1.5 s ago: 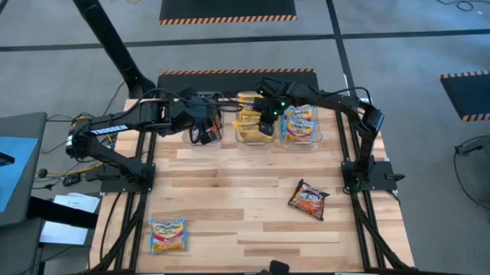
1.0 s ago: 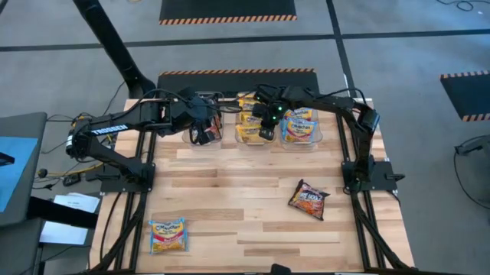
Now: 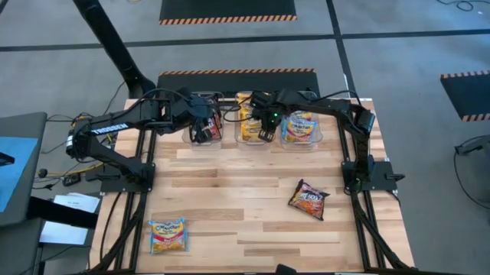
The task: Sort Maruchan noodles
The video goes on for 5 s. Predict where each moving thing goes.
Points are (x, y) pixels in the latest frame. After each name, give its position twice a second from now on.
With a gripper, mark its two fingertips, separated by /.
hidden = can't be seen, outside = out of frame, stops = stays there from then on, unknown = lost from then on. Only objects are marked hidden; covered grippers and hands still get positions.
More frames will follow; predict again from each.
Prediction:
robot's left gripper: (204, 106)/(208, 113) (202, 108)/(206, 114) (183, 113)/(188, 119) (178, 127)/(183, 133) (174, 136)/(178, 143) (176, 145)/(179, 152) (176, 147)/(180, 153) (176, 147)/(180, 154) (174, 148)/(177, 155) (171, 151)/(175, 160) (184, 153)/(189, 161)
robot's right gripper: (267, 129)/(269, 125) (269, 131)/(272, 123) (291, 152)/(293, 143) (307, 175)/(311, 167) (318, 194)/(324, 187) (322, 206)/(328, 197) (313, 205)/(319, 195) (312, 206)/(316, 200) (310, 206)/(310, 205) (288, 204)/(288, 204) (266, 187)/(266, 186)

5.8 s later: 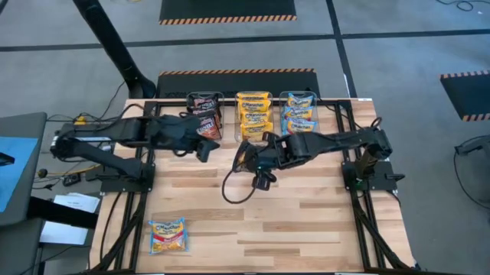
black and orange noodle packet: (250, 160) (246, 152) (245, 149) (245, 151) (244, 153) (244, 153) (243, 152) (239, 147) (223, 134) (207, 125) (207, 125)
robot's left gripper: (212, 141)/(218, 145) (227, 138)/(233, 142) (235, 142)/(241, 146) (239, 142)/(244, 147) (237, 146)/(241, 150) (240, 146)/(240, 146) (236, 147)/(236, 147) (233, 144)/(233, 144) (218, 132)/(218, 132) (203, 117)/(203, 117) (203, 118)/(203, 118)
robot's right gripper: (254, 162)/(254, 162) (256, 155)/(256, 155) (256, 151)/(256, 150) (256, 151)/(256, 151) (254, 153)/(254, 153) (253, 155)/(253, 155) (254, 155)/(253, 150) (262, 149)/(260, 140) (264, 142)/(263, 134) (264, 135)/(264, 127) (264, 130)/(265, 122)

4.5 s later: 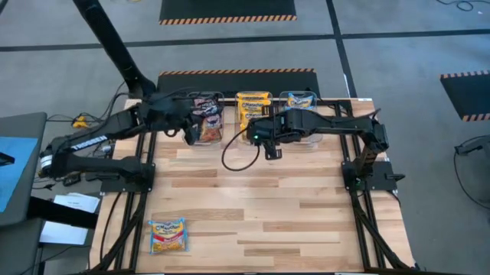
black and orange noodle packet: (207, 125) (207, 125) (206, 127) (205, 131) (204, 136) (204, 138) (204, 139) stops
robot's left gripper: (204, 117)/(204, 117) (203, 117)/(203, 117) (203, 125)/(203, 125) (200, 127)/(200, 127) (195, 134)/(195, 134) (193, 135)/(194, 137) (189, 134)/(192, 139) (196, 122)/(199, 127) (191, 133)/(194, 138) (193, 126)/(196, 131) (186, 131)/(189, 136)
robot's right gripper: (264, 135)/(264, 127) (264, 130)/(265, 122) (264, 128)/(264, 120) (264, 127)/(265, 119) (265, 125)/(266, 117) (265, 123)/(266, 115) stops

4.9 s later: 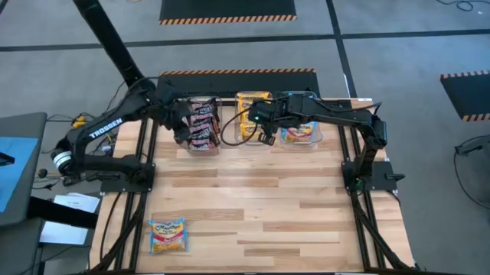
robot's left gripper: (187, 127)/(191, 132) (177, 146)/(179, 151) (162, 162)/(164, 166) (151, 177)/(155, 180) (171, 184)/(173, 188) (167, 205)/(168, 211) (156, 217)/(158, 225) (165, 224)/(167, 233) (167, 230)/(169, 238) (167, 232)/(168, 238) (173, 236)/(173, 236)
robot's right gripper: (266, 122)/(269, 114) (267, 136)/(270, 127) (264, 153)/(267, 144) (263, 164)/(265, 154) (260, 174)/(262, 163) (260, 174)/(261, 163) (260, 174)/(262, 163) (259, 174)/(261, 163) stops

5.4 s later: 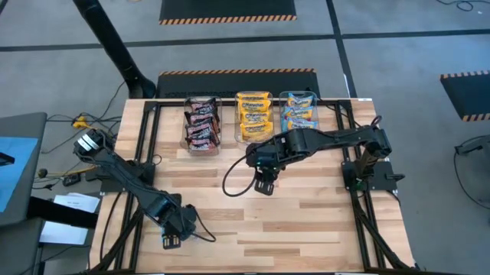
blue noodle packet: (175, 227) (186, 210) (192, 193) (197, 179) (206, 171) (210, 167) (214, 162) (216, 158) (217, 158) (217, 158) (227, 159)
robot's left gripper: (178, 228)/(178, 228) (185, 214)/(185, 214) (191, 196)/(191, 196) (195, 181)/(195, 181) (205, 176)/(205, 176) (209, 169)/(209, 169) (211, 165)/(211, 165) (215, 159)/(215, 159) (215, 157)/(215, 158) (215, 159)/(214, 166) (205, 152)/(205, 160)
robot's right gripper: (257, 179)/(260, 169) (258, 187)/(260, 177) (248, 184)/(251, 175) (241, 178)/(245, 168) (235, 177)/(240, 168) (222, 168)/(227, 161) (220, 158)/(227, 153) (221, 157)/(226, 153) (223, 155)/(223, 155) (223, 156)/(224, 156) (231, 159)/(231, 158)

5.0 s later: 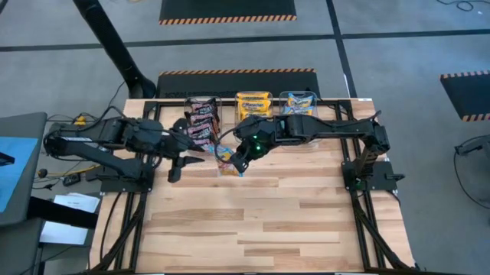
blue noodle packet: (227, 159) (244, 150) (279, 130) (286, 129) (293, 127) (300, 126) (299, 127) (298, 129) stops
robot's left gripper: (205, 152)/(205, 160) (201, 146)/(201, 154) (202, 133)/(204, 141) (201, 122)/(204, 129) (200, 111)/(204, 118) (200, 106)/(203, 112) stops
robot's right gripper: (231, 159)/(231, 158) (243, 152)/(244, 152) (268, 131)/(268, 131) (296, 113)/(296, 112) (316, 117)/(316, 117) (310, 124)/(311, 124) (299, 126)/(300, 126) (302, 127)/(302, 126) (305, 126)/(306, 124) (307, 127)/(310, 122) (298, 126)/(301, 121)

